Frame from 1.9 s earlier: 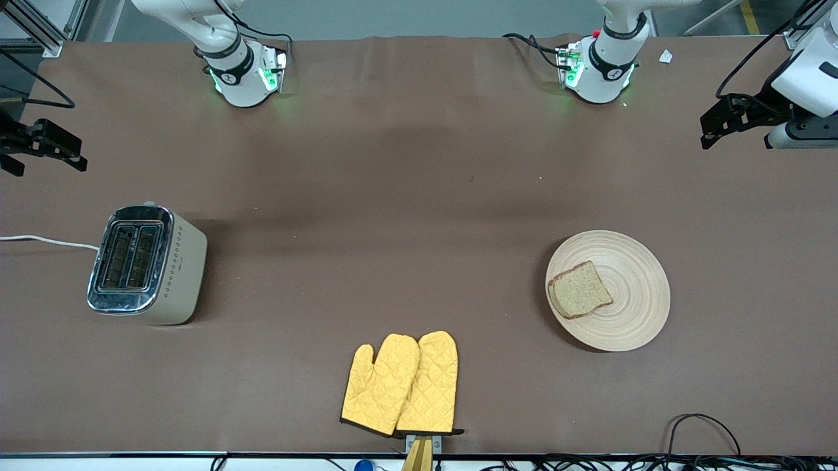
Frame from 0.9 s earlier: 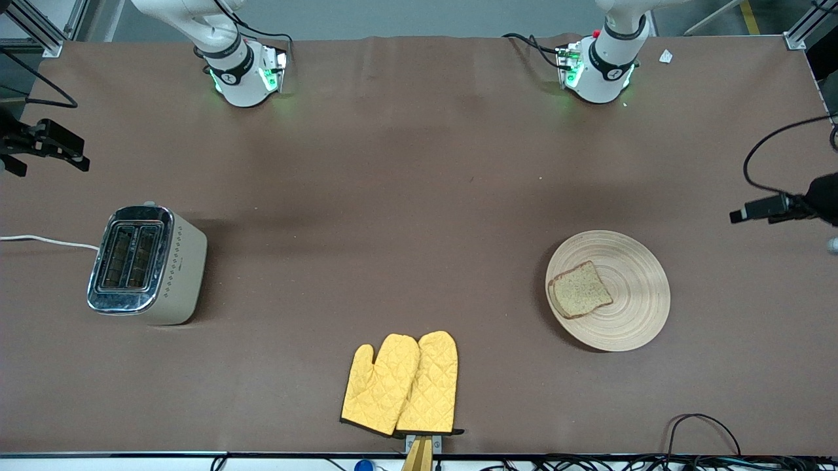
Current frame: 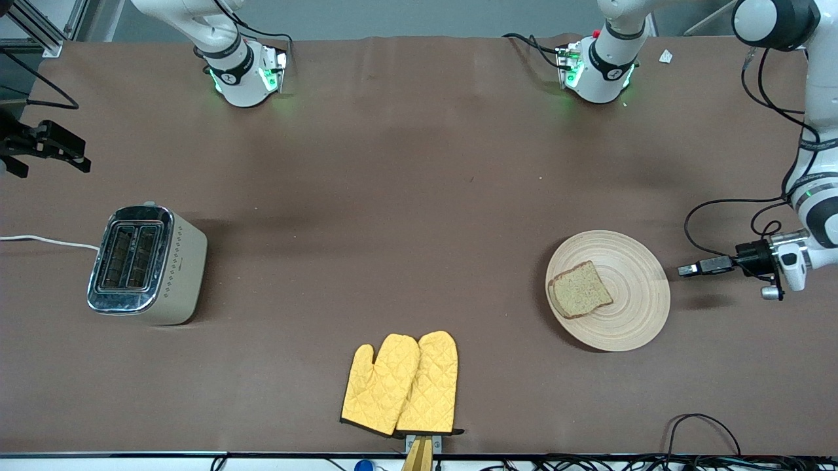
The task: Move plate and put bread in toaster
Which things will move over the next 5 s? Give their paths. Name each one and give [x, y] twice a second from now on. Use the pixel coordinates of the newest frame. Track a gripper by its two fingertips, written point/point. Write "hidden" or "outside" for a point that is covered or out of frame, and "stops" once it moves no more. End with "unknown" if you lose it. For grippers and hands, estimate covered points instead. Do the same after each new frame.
round wooden plate: [608, 290] [607, 291] [599, 293] [526, 274] [454, 255] [384, 237] stops
slice of bread: [580, 289] [580, 289] [570, 297] [499, 275] [428, 254] [359, 233] stops
robot's left gripper: [679, 273]/[683, 274] [659, 282]/[661, 282] [650, 286]/[650, 286] [571, 278]/[571, 279] [455, 246]/[456, 247] [428, 247]/[429, 249] [433, 258]/[441, 264] [522, 318]/[540, 320] [626, 299]/[652, 301] [688, 245]/[733, 243] [714, 187]/[775, 184]
robot's right gripper: [30, 173]/[87, 168] [32, 173]/[89, 168] [33, 173]/[90, 168] [35, 174]/[92, 168] [69, 180]/[121, 170] [142, 227]/[185, 218] [228, 241]/[266, 236] [288, 230]/[322, 229] [320, 229]/[345, 230] [325, 232]/[339, 233] [325, 233]/[336, 234]

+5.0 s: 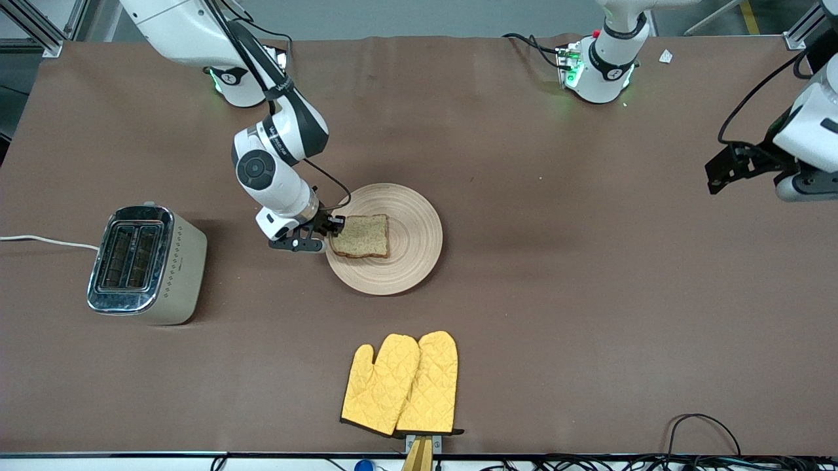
slice of bread: [359, 235] [359, 235] [359, 235] [359, 235] [350, 233] [304, 233] [229, 243] [172, 254] [145, 260] [131, 260] [127, 257]
robot's left gripper: [713, 190]/[773, 187] [716, 173]/[776, 169] [714, 171]/[773, 168] [717, 171]/[776, 168] [730, 171]/[790, 168] [738, 171]/[799, 168] stops
robot's right gripper: [325, 233]/[336, 234] [327, 233]/[334, 234] [328, 234]/[334, 234] [330, 234]/[333, 234] [330, 229]/[330, 229] [285, 224]/[286, 224] [200, 222]/[201, 222] [135, 227]/[136, 227] [110, 238]/[111, 239] [92, 239]/[94, 239] [93, 232]/[94, 232]

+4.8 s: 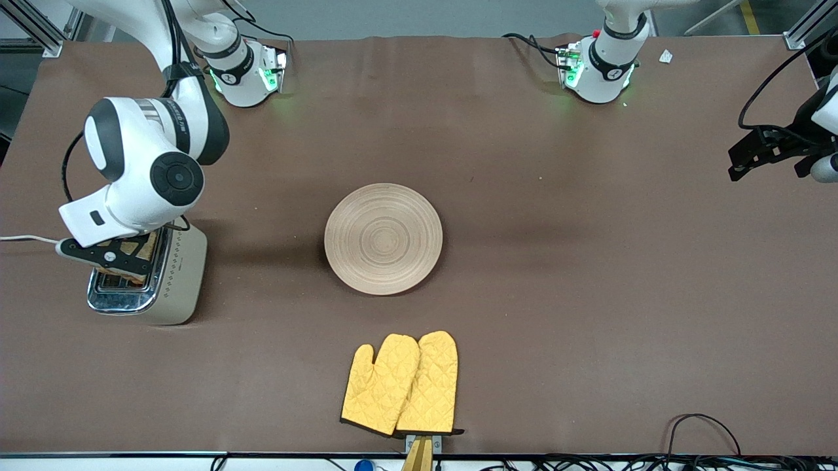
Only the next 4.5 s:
robot's left gripper: [734, 176]/[795, 173] [734, 177]/[794, 174] [733, 177]/[793, 174] [733, 177]/[793, 174] [728, 177]/[787, 174] [727, 177]/[786, 174] [726, 177]/[785, 175] stops
robot's right gripper: [91, 234]/[92, 234] [95, 230]/[96, 230] [95, 229]/[96, 229] [91, 233]/[92, 233] [83, 238]/[84, 239] [88, 237]/[88, 237] [108, 233]/[109, 233] [122, 241]/[137, 244] [115, 237]/[164, 248] [59, 217]/[112, 229]

